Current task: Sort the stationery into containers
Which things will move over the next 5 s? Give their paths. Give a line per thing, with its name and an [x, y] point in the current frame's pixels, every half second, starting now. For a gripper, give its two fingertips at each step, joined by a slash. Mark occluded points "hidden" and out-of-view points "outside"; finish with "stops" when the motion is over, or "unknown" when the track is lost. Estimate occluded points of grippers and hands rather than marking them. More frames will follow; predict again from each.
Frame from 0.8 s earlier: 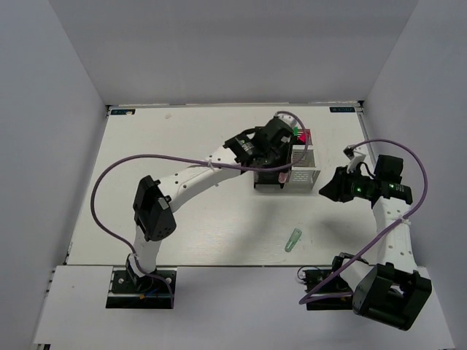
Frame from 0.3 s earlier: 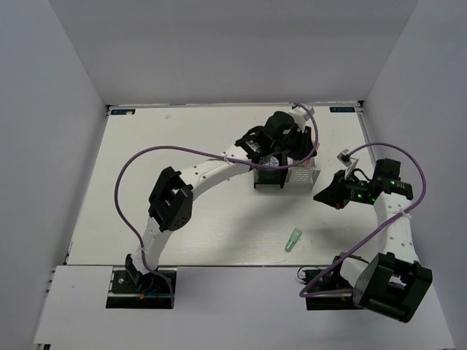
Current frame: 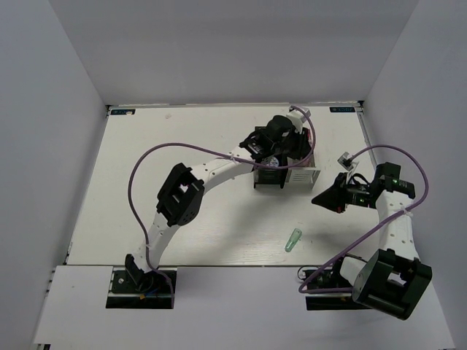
translucent green correction tape: [293, 240] [293, 240] [293, 240] [293, 240] [293, 240] [289, 235] [282, 224] [282, 224] [282, 223] [282, 217] [284, 207]
robot's left gripper: [307, 149]/[312, 151] [301, 148]/[313, 153] [298, 144]/[313, 153] [199, 201]/[210, 206] [169, 215]/[186, 217] [171, 217]/[186, 220] [171, 218]/[187, 221] stops
robot's right gripper: [312, 199]/[312, 199] [310, 203]/[316, 195] [312, 206]/[316, 185] [304, 243]/[297, 227] [301, 242]/[291, 227] [296, 233]/[296, 233] [294, 195]/[294, 195] [297, 227]/[290, 213] [291, 227]/[285, 214] [289, 224]/[287, 219] [292, 210]/[290, 204]

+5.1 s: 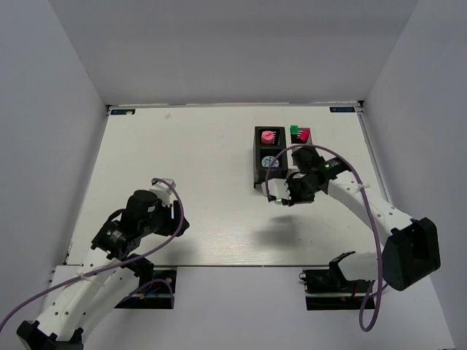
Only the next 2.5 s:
translucent green correction tape: [285, 200] hidden hidden hidden [302, 168] [302, 168]
robot's right gripper: [294, 201]/[293, 196] [312, 144]/[312, 138] [318, 146]/[316, 141] [320, 160]/[313, 146] [302, 143]/[302, 143] [249, 172]/[251, 170]

